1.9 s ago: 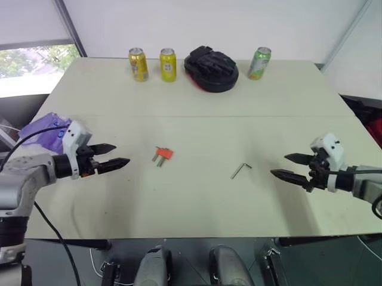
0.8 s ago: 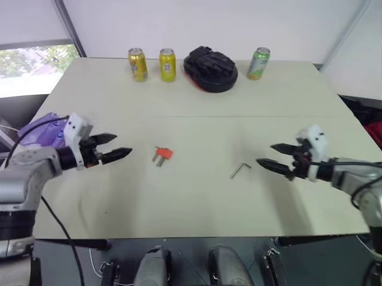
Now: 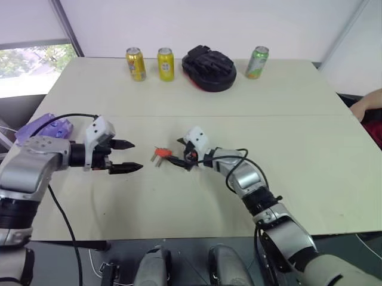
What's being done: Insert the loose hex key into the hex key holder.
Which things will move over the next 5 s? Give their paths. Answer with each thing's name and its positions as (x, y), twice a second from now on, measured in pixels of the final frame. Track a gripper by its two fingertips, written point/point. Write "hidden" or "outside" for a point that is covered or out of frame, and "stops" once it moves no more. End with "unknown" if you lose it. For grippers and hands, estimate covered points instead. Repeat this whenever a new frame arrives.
orange hex key holder: (162, 154) (159, 155) (156, 153) (163, 120) (171, 100) (176, 102) (174, 107) (172, 112) (171, 111) (169, 122) (181, 134)
left gripper: (135, 146)/(143, 166) (134, 148)/(144, 167) (134, 147)/(146, 164) (148, 122)/(159, 133) (158, 111)/(166, 119) (159, 121)/(162, 135) (167, 110)/(173, 124) (175, 109)/(180, 116) (176, 108)/(181, 113) (175, 121)/(179, 125) (186, 133)/(190, 138)
right gripper: (177, 140)/(164, 157) (172, 145)/(161, 163) (164, 148)/(159, 156) (172, 122)/(170, 115) (180, 106)/(179, 92) (184, 107)/(184, 94) (182, 112)/(183, 99) (180, 118)/(180, 104) (180, 128)/(181, 106) (239, 129)/(221, 132) (252, 157)/(231, 162)

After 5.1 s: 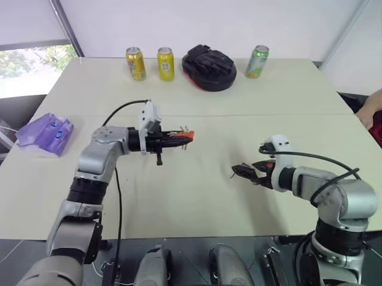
orange hex key holder: (184, 136) (181, 135) (179, 132) (177, 132) (177, 134) (178, 131) (187, 108) (194, 98) (197, 97) stops
silver L-shaped hex key: (239, 169) (237, 169) (225, 168) (219, 165) (220, 164) (221, 151) (217, 88) (214, 62) (211, 67) (209, 71) (208, 72)
left gripper: (189, 135)/(193, 140) (187, 134)/(190, 138) (185, 131)/(188, 135) (183, 131)/(187, 135) (183, 133)/(186, 137) (184, 129)/(188, 133) (193, 106)/(197, 111) (200, 96)/(204, 102) (203, 96)/(208, 101) (206, 96)/(210, 101) (204, 98)/(209, 104)
right gripper: (251, 164)/(232, 167) (241, 165)/(228, 169) (225, 168)/(221, 172) (219, 165)/(214, 168) (217, 163)/(211, 168) (217, 147)/(215, 152) (218, 77)/(214, 81) (215, 49)/(211, 51) (213, 54)/(209, 57) (212, 58)/(207, 60) (211, 60)/(207, 63)

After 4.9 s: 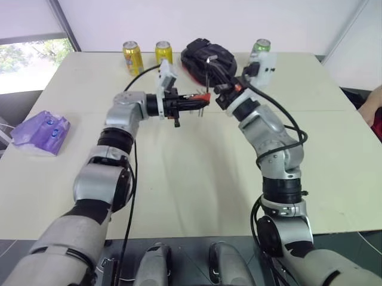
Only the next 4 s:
orange hex key holder: (199, 99) (195, 102) (196, 103) (196, 101) (198, 98) (197, 96) (195, 97) (188, 113) (176, 143)
silver L-shaped hex key: (208, 73) (208, 71) (206, 76) (206, 76) (209, 74) (208, 72) (205, 89) (196, 113) (183, 144)
left gripper: (205, 98)/(209, 103) (201, 101)/(205, 105) (202, 101)/(206, 105) (202, 98)/(207, 103) (204, 96)/(209, 101) (203, 93)/(207, 98) (201, 94)/(206, 98) (193, 111)/(197, 115) (182, 136)/(186, 139)
right gripper: (211, 60)/(207, 63) (211, 60)/(207, 63) (208, 65)/(204, 67) (208, 66)/(204, 68) (212, 64)/(208, 66) (220, 71)/(203, 74) (236, 75)/(214, 77) (236, 87)/(215, 97) (234, 92)/(213, 105)

